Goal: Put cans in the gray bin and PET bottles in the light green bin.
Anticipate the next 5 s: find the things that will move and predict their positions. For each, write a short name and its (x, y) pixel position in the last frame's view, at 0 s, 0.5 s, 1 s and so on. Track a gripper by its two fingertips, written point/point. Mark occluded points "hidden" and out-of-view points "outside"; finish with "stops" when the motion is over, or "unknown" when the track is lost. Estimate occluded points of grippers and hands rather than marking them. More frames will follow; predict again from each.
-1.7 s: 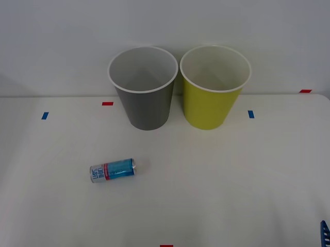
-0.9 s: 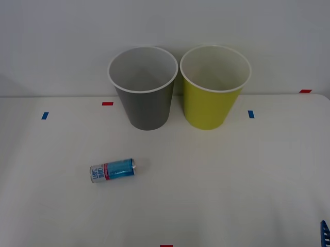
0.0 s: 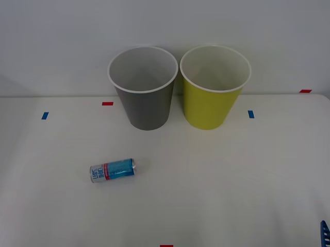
robot's left gripper: outside outside outside outside outside (68, 245)/(28, 231) (73, 233)/(39, 211) (79, 215)/(49, 190) (93, 201)/(66, 176) (93, 200)/(66, 174) (89, 193)/(63, 169)

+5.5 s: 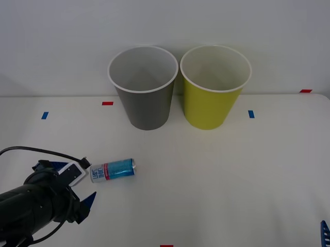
robot's left gripper: (94, 192)/(72, 166) (94, 190)/(80, 159) (104, 191)/(94, 160) (115, 187)/(105, 157) (122, 184)/(118, 154) (122, 188)/(118, 159) (126, 187)/(120, 160) (125, 184)/(121, 159) (126, 184)/(122, 159) (125, 181)/(123, 163) (123, 173)/(123, 172)

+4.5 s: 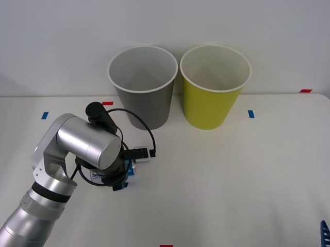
blue and white drink can: (113, 170) (113, 170) (112, 170) (114, 156) (116, 129) (106, 92) (90, 53) (95, 24) (124, 6) (138, 11) (147, 14)
robot's left gripper: (125, 180)/(123, 163) (123, 173)/(123, 172) (124, 168)/(124, 168) (124, 145)/(124, 144) (129, 118)/(129, 117) (107, 69)/(106, 69) (91, 33)/(90, 32) outside outside outside outside

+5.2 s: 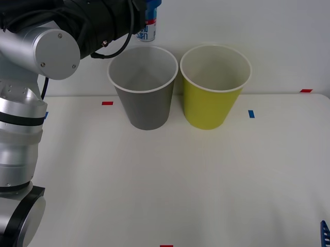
robot's left gripper: outside outside outside (131, 13)/outside (106, 47)/(68, 35) (88, 80)/(49, 71) (67, 108)/(25, 103) (49, 137)/(3, 134) (36, 163)/outside (33, 214)/outside (33, 222)/outside

